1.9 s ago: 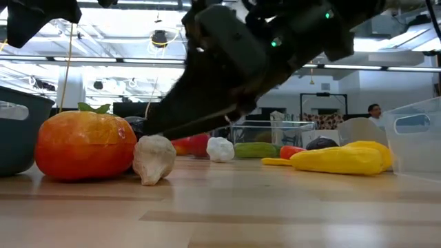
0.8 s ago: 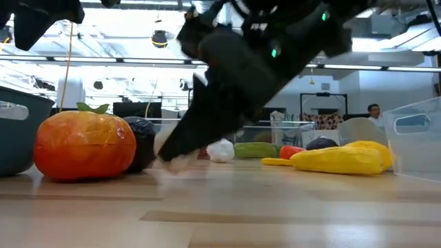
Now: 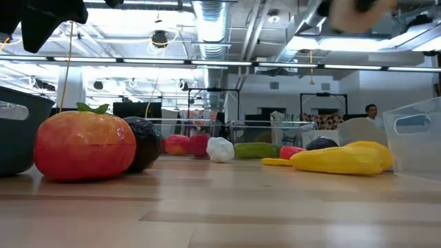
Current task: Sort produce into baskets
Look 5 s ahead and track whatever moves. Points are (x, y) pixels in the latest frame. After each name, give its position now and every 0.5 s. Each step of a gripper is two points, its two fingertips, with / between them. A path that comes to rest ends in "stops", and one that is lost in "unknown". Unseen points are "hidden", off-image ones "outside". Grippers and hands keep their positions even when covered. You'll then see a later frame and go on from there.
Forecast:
white garlic bulb: (220, 149) (220, 149) (220, 149) (220, 149) (220, 149) (220, 149) (226, 149) (232, 149) (248, 150) (253, 150) (257, 150)
robot's left gripper: (27, 50)/outside (34, 52)/(9, 36) (34, 52)/(9, 36) (39, 53)/(15, 35) (128, 63)/(124, 51) (203, 66)/(214, 60) (202, 85)/(218, 86) (215, 130)/(232, 135) (220, 138)/(236, 143) (242, 132)/(262, 131) (254, 138)/(274, 135)
robot's right gripper: (348, 18)/(331, 38) outside outside outside outside outside outside outside stops

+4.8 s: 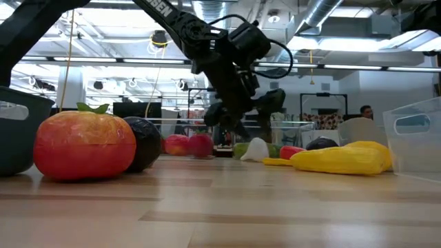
white garlic bulb: (256, 150) (257, 150) (259, 150) (258, 150) (262, 149) (286, 130) (338, 84) (393, 32) (408, 11) (415, 31) (427, 65)
robot's left gripper: (249, 138)/(269, 136) (252, 146)/(272, 143) (255, 144)/(274, 141) (254, 148)/(273, 145) (256, 149)/(267, 148) (283, 135)/(294, 131) (333, 83)/(346, 73) (395, 30)/(422, 6) outside (394, 21)/(421, 1) (433, 56)/outside
robot's right gripper: outside outside outside outside outside outside outside/(422, 37) (430, 13)/(404, 28) stops

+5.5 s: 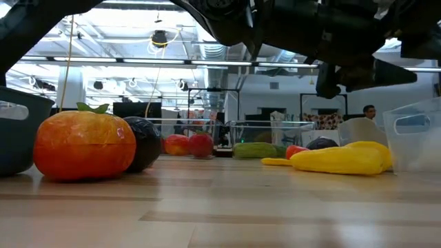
robot's left gripper: (425, 70)/outside (406, 62)/outside (362, 37)/(394, 19) (326, 27)/(345, 16) (261, 3)/outside (204, 1)/outside (188, 38)/(190, 42) (171, 46)/(172, 39) (170, 70)/(168, 61) (175, 68)/(174, 56) (175, 67)/(174, 55)
robot's right gripper: (429, 12)/(403, 28) (430, 12)/(403, 27) (428, 6)/(402, 24) (423, 10)/(399, 28) (393, 23)/(381, 37) (374, 19)/(366, 35) (382, 12)/(372, 33) (352, 4)/(345, 35) (310, 2)/(311, 29) (287, 87)/(293, 95) (293, 144)/(298, 138)

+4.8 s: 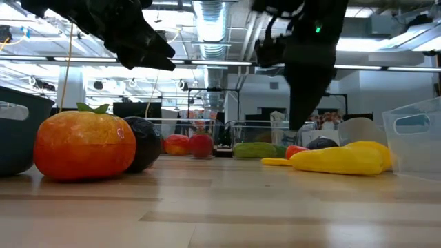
large yellow squash: (338, 161) (338, 161) (338, 160) (334, 153) (318, 117) (328, 78) (365, 70) (396, 70) hidden hidden hidden
robot's right gripper: (291, 130)/(296, 127) (304, 154)/(307, 146) (317, 169)/(318, 161) (317, 166)/(317, 162) (300, 134)/(300, 134) (315, 83)/(312, 86) (354, 79)/(348, 80) (384, 80)/(378, 81) (391, 90)/(380, 89) (386, 95)/(377, 92) (303, 91)/(302, 93)

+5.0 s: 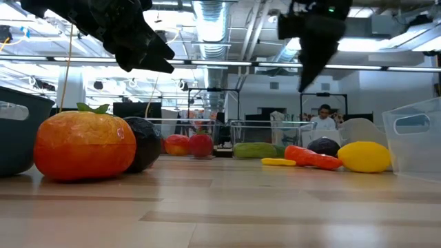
small yellow baby corn: (278, 162) (278, 162) (278, 162) (279, 162) (279, 162) (298, 128) (318, 95) (371, 68) (411, 77) hidden hidden
robot's right gripper: (303, 91)/(302, 93) (277, 124)/(279, 122) (269, 151)/(271, 147) (267, 166)/(269, 162) (268, 166)/(269, 164) (273, 148)/(273, 148) (300, 109)/(298, 109) (353, 77)/(352, 78) (399, 84)/(395, 85) (403, 87)/(392, 88) (403, 87)/(392, 88)

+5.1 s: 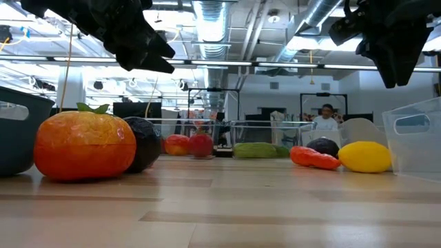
robot's left gripper: (174, 70)/(174, 56) (173, 71)/(176, 56) (179, 39)/(167, 8) (138, 31)/outside (76, 57)/outside (97, 37)/outside (117, 4)/outside (92, 66)/(144, 20) (90, 95)/(136, 84) (100, 95)/(132, 84) (79, 134)/(105, 132)
robot's right gripper: (403, 87)/(392, 88) (403, 87)/(392, 88) (402, 88)/(391, 89) (396, 88)/(386, 90) (389, 89)/(380, 91) (388, 89)/(379, 91) (387, 89)/(378, 91) (385, 89)/(376, 91) (383, 89)/(375, 91) stops

